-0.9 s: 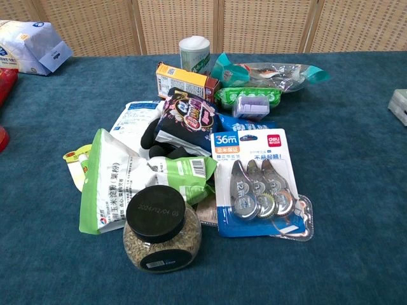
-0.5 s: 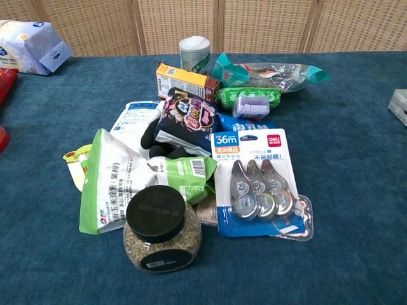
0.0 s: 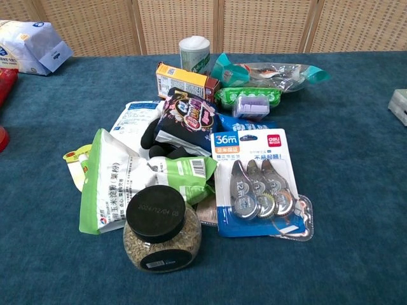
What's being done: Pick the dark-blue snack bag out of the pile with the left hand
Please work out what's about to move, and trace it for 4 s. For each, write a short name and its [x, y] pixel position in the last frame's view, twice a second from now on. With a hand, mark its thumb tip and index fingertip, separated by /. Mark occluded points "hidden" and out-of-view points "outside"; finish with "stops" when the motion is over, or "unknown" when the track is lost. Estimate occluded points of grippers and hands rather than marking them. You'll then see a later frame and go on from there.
dark-blue snack bag: [187, 121] [187, 121] [187, 121] [187, 121] [186, 119] [176, 105] [149, 73] [108, 36] hidden
left five-fingered robot hand: outside outside [126, 113]/[165, 50] [143, 129]/[180, 73] [153, 127]/[186, 75] [147, 116]/[159, 80] [123, 88]/[119, 61] [81, 56]/[71, 24] outside

